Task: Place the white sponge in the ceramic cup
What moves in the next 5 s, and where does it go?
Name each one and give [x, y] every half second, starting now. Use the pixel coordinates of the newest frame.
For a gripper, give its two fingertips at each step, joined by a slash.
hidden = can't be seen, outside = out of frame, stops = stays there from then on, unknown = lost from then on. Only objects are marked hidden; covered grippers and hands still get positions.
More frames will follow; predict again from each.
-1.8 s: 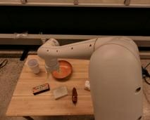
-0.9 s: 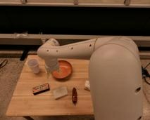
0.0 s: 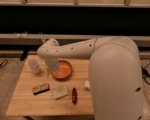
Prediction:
white sponge: [60, 92] [60, 92] [60, 92] [60, 92] [60, 92] [60, 92] [60, 92] [61, 92] [61, 92] [60, 89] [56, 83]
robot's right gripper: [47, 78]/[60, 74] [47, 78]/[60, 74] [47, 83]/[59, 76] [45, 88]/[57, 81] [47, 93]/[59, 86] [49, 94]/[60, 87] [50, 95]/[61, 87] [50, 96]/[60, 88] [53, 93]/[57, 90] [54, 87]/[55, 86] [51, 82]/[52, 82]

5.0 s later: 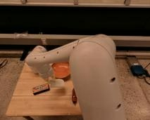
white sponge: [56, 83] [52, 72] [49, 67] [45, 63] [42, 58] [35, 58] [32, 58] [30, 60] [29, 61] [29, 62] [30, 63]
robot's right gripper: [51, 82]/[52, 82] [45, 71]/[46, 70] [45, 63]/[46, 63] [41, 57]/[42, 56] [37, 56]/[38, 55] [30, 56]/[31, 56] [25, 56]/[26, 55] [23, 58]/[24, 57] [22, 59]/[23, 59] [23, 60]/[23, 59] [22, 61]/[28, 59]

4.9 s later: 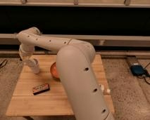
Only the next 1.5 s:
robot's right gripper: [23, 61]/[27, 59] [19, 63]/[32, 58] [19, 63]/[34, 58] [20, 63]/[35, 58]

